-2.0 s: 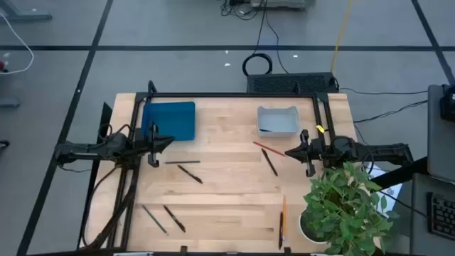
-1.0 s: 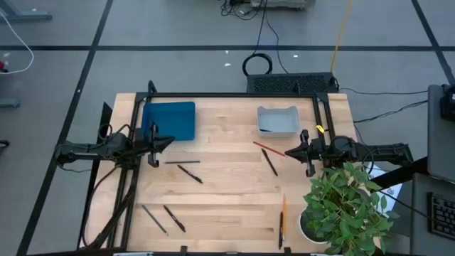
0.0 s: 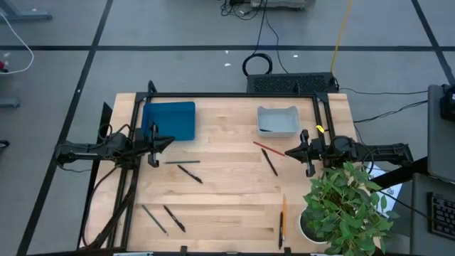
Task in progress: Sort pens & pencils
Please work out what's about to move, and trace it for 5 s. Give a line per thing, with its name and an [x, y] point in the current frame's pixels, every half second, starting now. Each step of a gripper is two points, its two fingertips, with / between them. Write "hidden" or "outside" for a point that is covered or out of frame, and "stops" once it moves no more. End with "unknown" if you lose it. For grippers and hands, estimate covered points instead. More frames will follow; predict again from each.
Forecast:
robot's left gripper: [175, 138]/[175, 139] [175, 138]/[175, 139] [175, 138]/[175, 139] [175, 138]/[175, 139] [175, 138]/[175, 139] [175, 138]/[175, 139] [174, 136]/[174, 138] [185, 136]/[185, 137] [196, 169]/[196, 173] [192, 167]/[189, 179] [187, 169]/[185, 177]

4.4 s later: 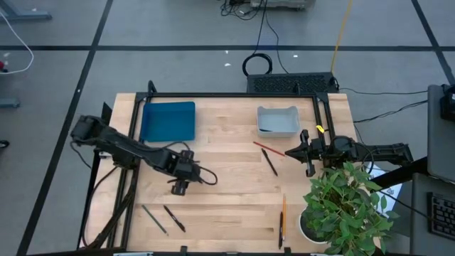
black pen: [190, 174] hidden hidden hidden hidden hidden [203, 147] [202, 146] [198, 141] [197, 141] [197, 128]
robot's left gripper: [193, 169]/[190, 181] [187, 169]/[185, 177] [187, 171]/[186, 175] [185, 173]/[185, 174] [207, 169]/[206, 170] [206, 151]/[206, 152] [204, 150]/[204, 151] [203, 148]/[203, 148] [199, 143]/[199, 144] [199, 144]/[199, 145] [197, 128]/[198, 129]
robot's right gripper: [285, 155]/[285, 155] [285, 155]/[285, 155] [285, 155]/[285, 155] [285, 155]/[285, 155] [285, 155]/[285, 155] [285, 155]/[285, 155] [285, 154]/[285, 154] [289, 138]/[289, 138] [260, 145]/[260, 145] [246, 141]/[246, 141] [248, 139]/[248, 139]

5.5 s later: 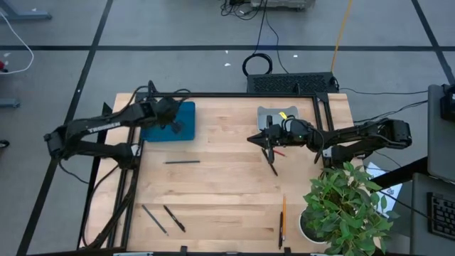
robot's left gripper: [173, 114]/[173, 115] [173, 121]/[174, 122] [171, 119]/[176, 125] [190, 113]/[192, 116] [199, 138]/[199, 138] stops
robot's right gripper: [248, 139]/[248, 139] [248, 139]/[248, 139] [248, 139]/[248, 139] [248, 139]/[248, 139] [248, 138]/[248, 138] [248, 138]/[248, 138] [260, 143]/[260, 143] [270, 151]/[270, 151] [268, 159]/[268, 159] [266, 161]/[267, 160] [266, 163]/[272, 157]

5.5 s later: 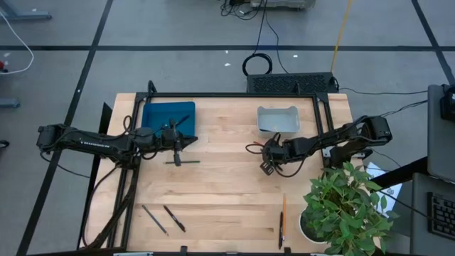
black pen: hidden [256, 161] [233, 148] [227, 149] [225, 151] [223, 152] [222, 152] [222, 151] [225, 162] [227, 169] [228, 169]
robot's left gripper: [198, 138]/[198, 138] [198, 137]/[198, 140] [201, 137]/[201, 149] [211, 140]/[211, 152] [222, 142]/[222, 152] [222, 147]/[222, 151] [227, 145]/[228, 154] [227, 147]/[227, 151] [227, 149]/[227, 149] [218, 144]/[218, 146] [211, 144]/[211, 146]
robot's right gripper: [270, 161]/[271, 160] [257, 160]/[258, 160] [230, 147]/[230, 146] [225, 148]/[225, 147] [223, 152]/[223, 151] [223, 151]/[223, 151] [221, 151]/[221, 150] [221, 150]/[221, 150] [221, 150]/[221, 150] [225, 155]/[225, 155] [235, 170]/[234, 161]

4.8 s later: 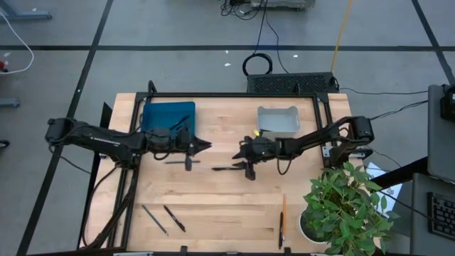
black pen: [227, 169] [229, 169] [231, 169] [232, 168] [232, 160] [233, 152] [231, 147] stops
robot's left gripper: [211, 144]/[211, 146] [211, 144]/[211, 146] [211, 145]/[211, 147] [210, 145]/[210, 147] [214, 146]/[214, 153] [227, 141]/[228, 155] [228, 140]/[229, 154] [229, 142]/[229, 152] [229, 141]/[229, 148] [237, 144]/[238, 150] [231, 142]/[231, 149]
robot's right gripper: [233, 165]/[233, 159] [236, 171]/[235, 163] [239, 170]/[239, 169] [241, 169]/[241, 168] [246, 155]/[246, 154] [238, 150]/[238, 149] [236, 149]/[236, 148] stops

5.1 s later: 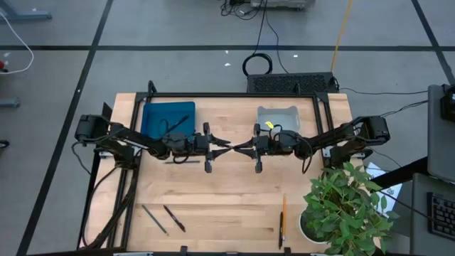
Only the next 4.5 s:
black pen: [230, 146] [229, 146] [228, 144] [215, 141] [190, 137] [182, 133] hidden hidden hidden [171, 113]
robot's left gripper: [231, 142]/[231, 149] [230, 140]/[231, 147] [231, 143]/[231, 145] [225, 140]/[225, 141] [194, 135]/[195, 137] [184, 129]/[184, 130] [167, 115]/[168, 115] [168, 116]/[171, 118] [168, 113]/[172, 118] [182, 155]/[183, 159]
robot's right gripper: [235, 148]/[235, 148] [235, 148]/[235, 148] [235, 148]/[235, 147] [243, 147]/[244, 136] [263, 147]/[263, 136] stops

